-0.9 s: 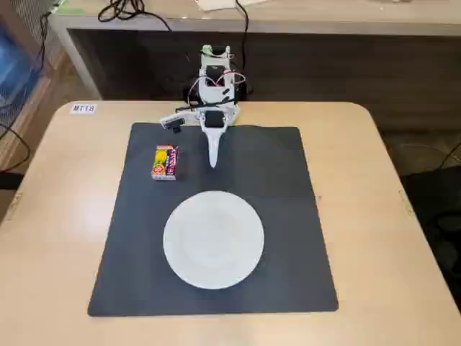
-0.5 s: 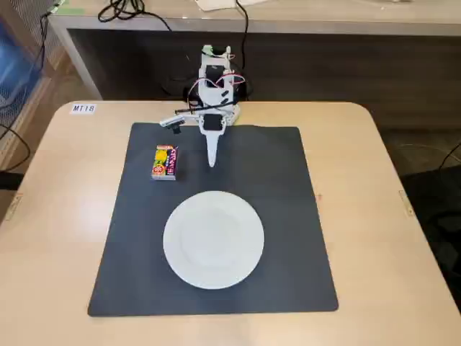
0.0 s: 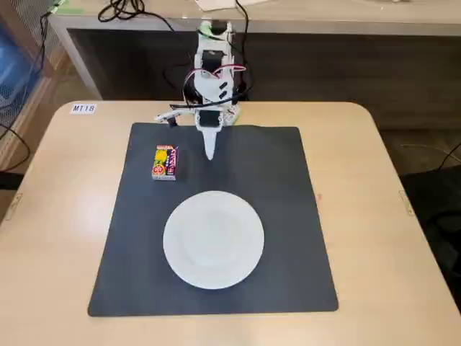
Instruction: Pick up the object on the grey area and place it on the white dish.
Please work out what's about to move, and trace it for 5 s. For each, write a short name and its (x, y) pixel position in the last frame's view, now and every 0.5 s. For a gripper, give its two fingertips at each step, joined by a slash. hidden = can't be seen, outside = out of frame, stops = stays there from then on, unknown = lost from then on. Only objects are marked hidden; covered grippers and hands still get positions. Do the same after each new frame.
small colorful candy box: (165, 163) (165, 163) (165, 163) (165, 163) (165, 163) (165, 163) (165, 165) (164, 171) (184, 192) (200, 211) (208, 223)
white robot gripper: (210, 159)/(210, 158) (184, 146)/(180, 145) (184, 142)/(150, 144) (183, 151)/(142, 152) (180, 154)/(146, 154) (179, 158)/(150, 158) (178, 162)/(153, 161) (178, 168)/(153, 166) (196, 187)/(171, 191) (212, 205)/(187, 212) (219, 215)/(196, 222)

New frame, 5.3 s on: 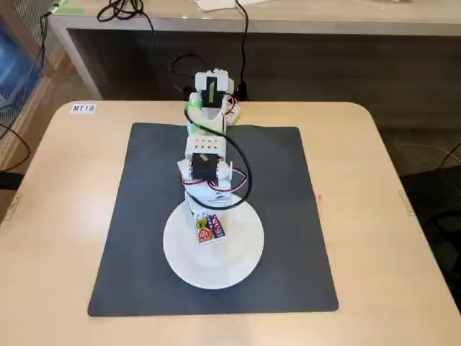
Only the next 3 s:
white robot gripper: (220, 218)/(197, 224) (220, 217)/(192, 223) (213, 217)/(203, 217) outside outside (213, 150)/(213, 148) (215, 167)/(215, 164)

